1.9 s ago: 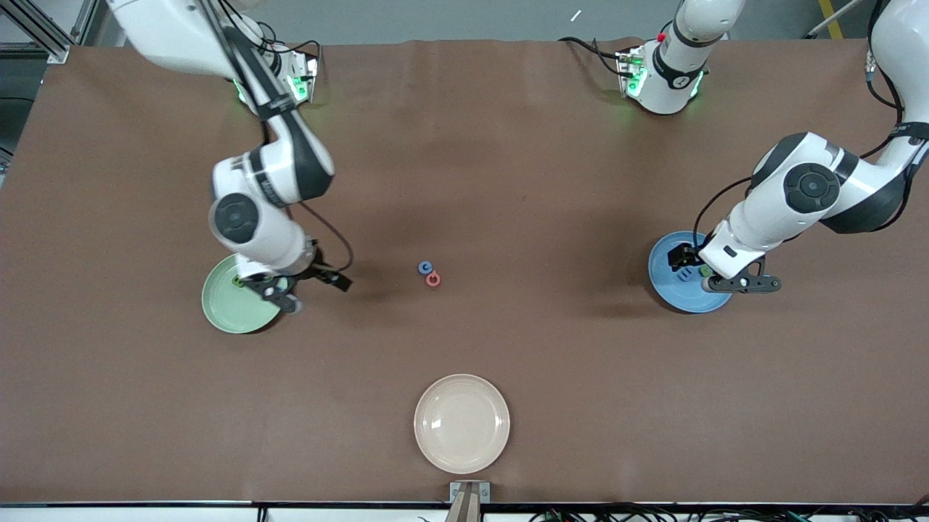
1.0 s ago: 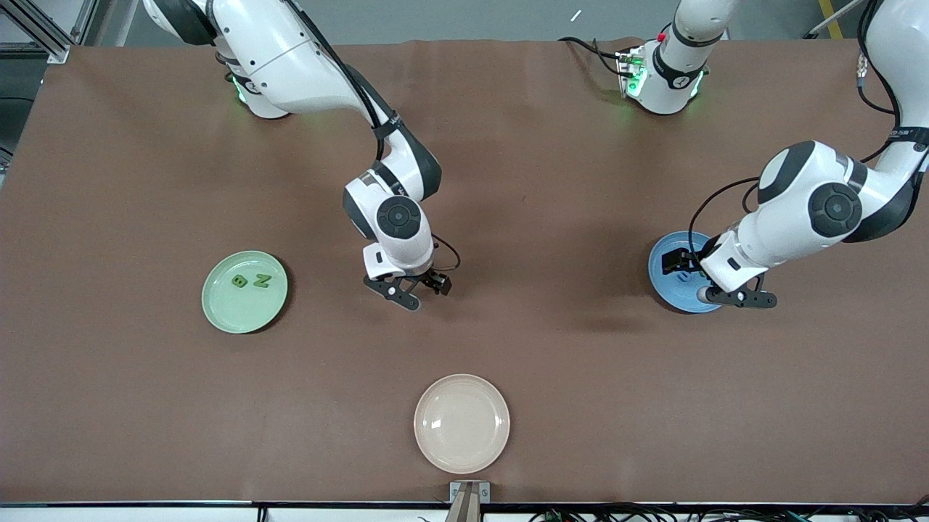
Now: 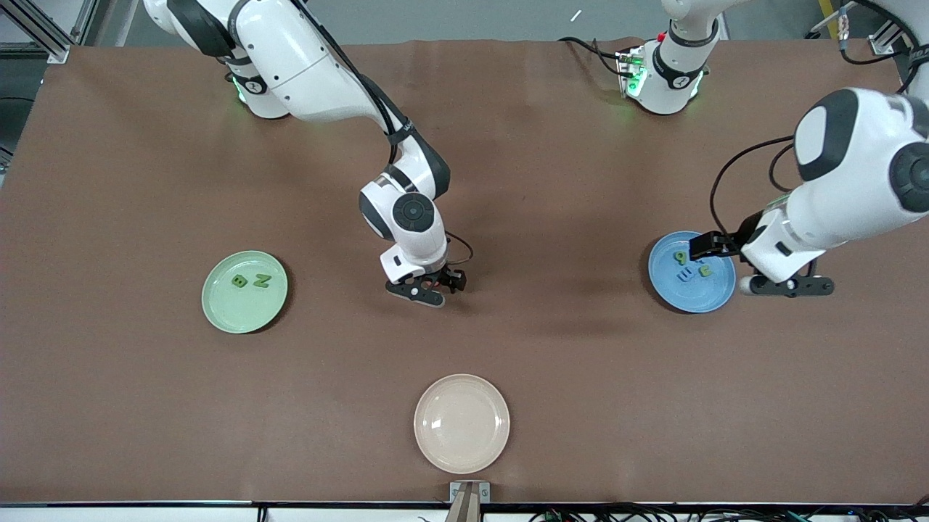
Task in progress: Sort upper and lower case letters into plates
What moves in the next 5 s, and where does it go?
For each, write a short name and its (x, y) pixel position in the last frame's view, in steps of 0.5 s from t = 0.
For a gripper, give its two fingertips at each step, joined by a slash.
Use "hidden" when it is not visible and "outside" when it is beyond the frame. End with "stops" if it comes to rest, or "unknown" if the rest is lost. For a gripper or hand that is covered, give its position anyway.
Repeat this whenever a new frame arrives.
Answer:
robot's left gripper: (691, 256)/(737, 257) (764, 243)/(817, 239) (800, 226)/(859, 220) (830, 212)/(896, 210) (826, 214)/(891, 212) (826, 221)/(888, 219) (825, 225)/(886, 223) (819, 224)/(882, 223) (821, 224)/(884, 222) stops
robot's right gripper: (420, 279)/(453, 289) (426, 281)/(451, 287) (429, 280)/(446, 284) (425, 282)/(440, 287) (377, 295)/(393, 300) (285, 297)/(303, 299) (242, 305)/(259, 305) (238, 301)/(258, 300) (233, 286)/(273, 285) (335, 260)/(374, 269) (386, 256)/(422, 267)

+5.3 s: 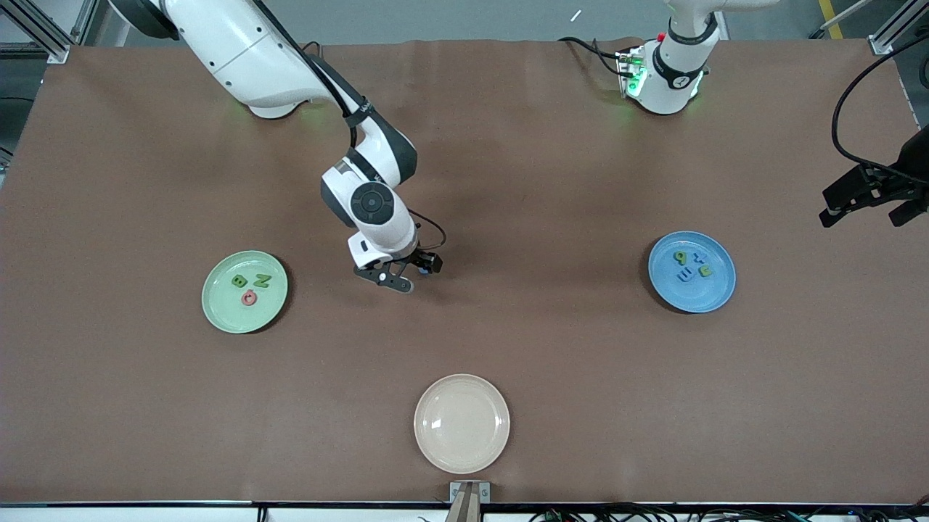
robot's right gripper: (396, 257)/(430, 268) (405, 257)/(437, 270) (409, 261)/(436, 272) (417, 265)/(433, 271) (410, 273)/(423, 278) (349, 288)/(363, 292) (263, 283)/(279, 285) (251, 268)/(266, 269) (250, 264)/(263, 265) (242, 265)/(256, 266) (237, 263)/(250, 265)

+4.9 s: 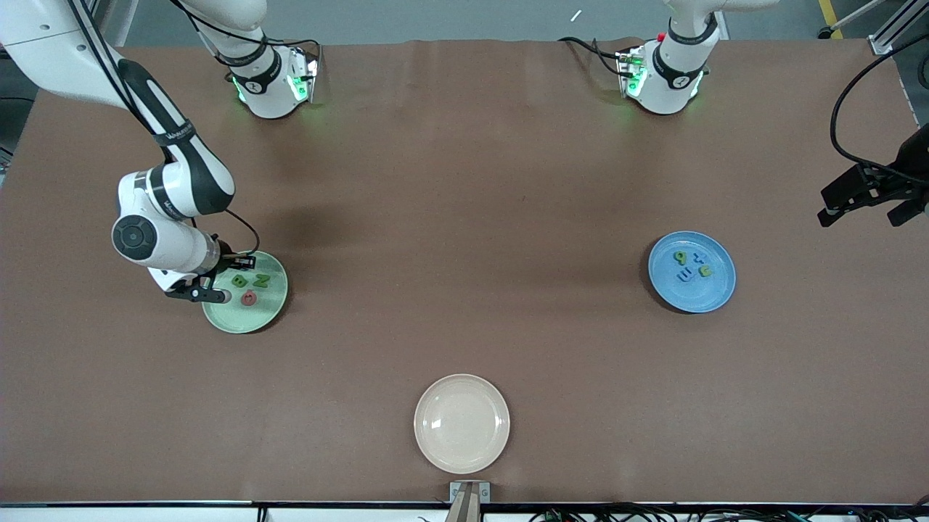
robot's right gripper: (236, 264)/(250, 265) (236, 262)/(252, 264) (210, 268)/(249, 272) (147, 272)/(197, 272) (73, 261)/(129, 258) (76, 246)/(132, 241) (43, 206)/(101, 204) (36, 180)/(96, 180) (35, 181)/(94, 180) (38, 182)/(98, 180) (22, 181)/(84, 180)

